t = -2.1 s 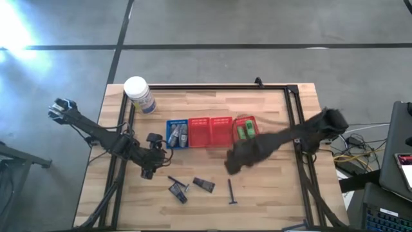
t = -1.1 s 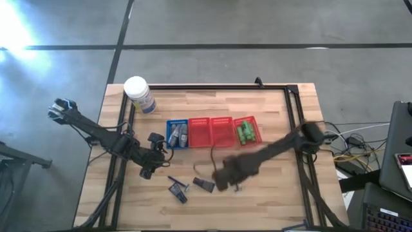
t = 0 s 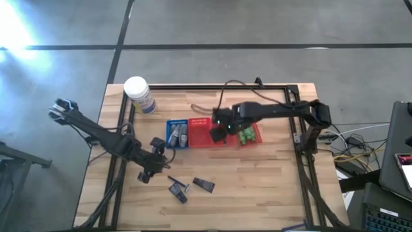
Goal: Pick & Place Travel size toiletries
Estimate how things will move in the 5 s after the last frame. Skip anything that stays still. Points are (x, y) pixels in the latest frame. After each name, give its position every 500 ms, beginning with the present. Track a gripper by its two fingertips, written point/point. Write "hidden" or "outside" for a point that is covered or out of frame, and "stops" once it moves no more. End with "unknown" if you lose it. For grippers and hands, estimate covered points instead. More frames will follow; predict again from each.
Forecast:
dark blue razor: (179, 183) (179, 183) (179, 183) (179, 182) (185, 166) (193, 135) (199, 120) (205, 119) (209, 119) (212, 111) (215, 105)
robot's left gripper: (167, 159)/(162, 171) (173, 173)/(168, 182) (173, 176)/(169, 182) (176, 178)/(174, 180) (179, 170)/(178, 171) (191, 133)/(191, 134) (192, 123)/(192, 125) (202, 126)/(201, 128) (205, 127)/(204, 128) (205, 123)/(205, 124) (199, 127)/(201, 133)
robot's right gripper: (220, 136)/(228, 133) (226, 161)/(236, 157) (230, 168)/(239, 166) (228, 169)/(236, 167) (226, 162)/(232, 159) (229, 135)/(233, 130) (208, 126)/(212, 117) (201, 125)/(205, 118) (202, 123)/(205, 118) (204, 118)/(205, 117) (214, 107)/(215, 106)

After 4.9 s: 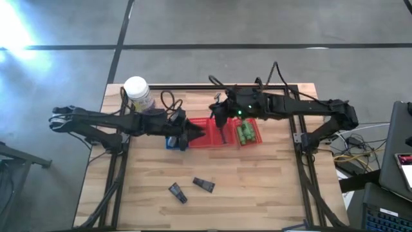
dark blue razor: (215, 105) hidden (225, 131) stops
dark toiletry tube: (178, 193) (178, 193) (178, 193) (178, 193) (178, 193) (178, 193) (178, 191) (179, 185) (186, 167) (197, 143) (202, 133)
robot's left gripper: (203, 127)/(204, 131) (185, 134)/(189, 140) (181, 137)/(185, 143) (178, 143)/(179, 151) (174, 174)/(168, 182) (180, 189)/(174, 197) (185, 191)/(177, 200) (183, 191)/(179, 196) (191, 145)/(193, 148) (197, 126)/(200, 126) (200, 127)/(205, 127)
robot's right gripper: (209, 107)/(210, 107) (215, 123)/(217, 123) (222, 135)/(224, 134) (220, 130)/(225, 128) (223, 136)/(231, 130) (229, 144)/(238, 134) (231, 145)/(241, 134) (234, 143)/(242, 133) (243, 130)/(251, 123) (249, 129)/(257, 125) (249, 128)/(257, 122)

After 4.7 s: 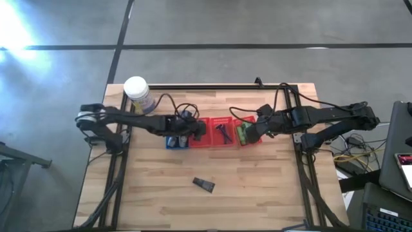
dark toiletry tube: (204, 185) (204, 185) (204, 185) (204, 185) (204, 185) (202, 177) (198, 147) hidden hidden hidden hidden
robot's left gripper: (198, 128)/(201, 127) (198, 126)/(205, 126) (199, 161)/(194, 170) (201, 177)/(197, 186) (203, 177)/(198, 188) (199, 176)/(197, 181) (192, 132)/(197, 132) (195, 134)/(200, 134) (193, 136)/(200, 136) (190, 128)/(194, 134) (164, 126)/(166, 130)
robot's right gripper: (249, 128)/(257, 124) (248, 128)/(258, 122) (248, 128)/(258, 122) (248, 128)/(258, 122) (249, 130)/(257, 124) (248, 130)/(258, 124) (249, 129)/(259, 122) (249, 129)/(259, 122) (248, 129)/(260, 120) (245, 133)/(254, 123) (248, 110)/(255, 102)

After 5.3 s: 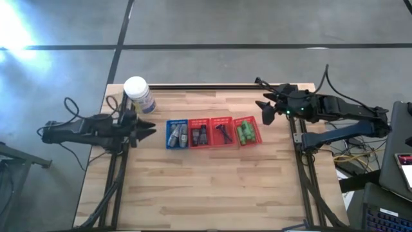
robot's right gripper: (255, 102)/(262, 96) (256, 102)/(263, 98) (241, 113)/(243, 103) (258, 117)/(256, 107) (261, 120)/(260, 112) (257, 124)/(258, 116) (257, 124)/(258, 117) (263, 122)/(263, 115) (266, 142)/(264, 132) (263, 144)/(261, 134) (263, 145)/(260, 133)

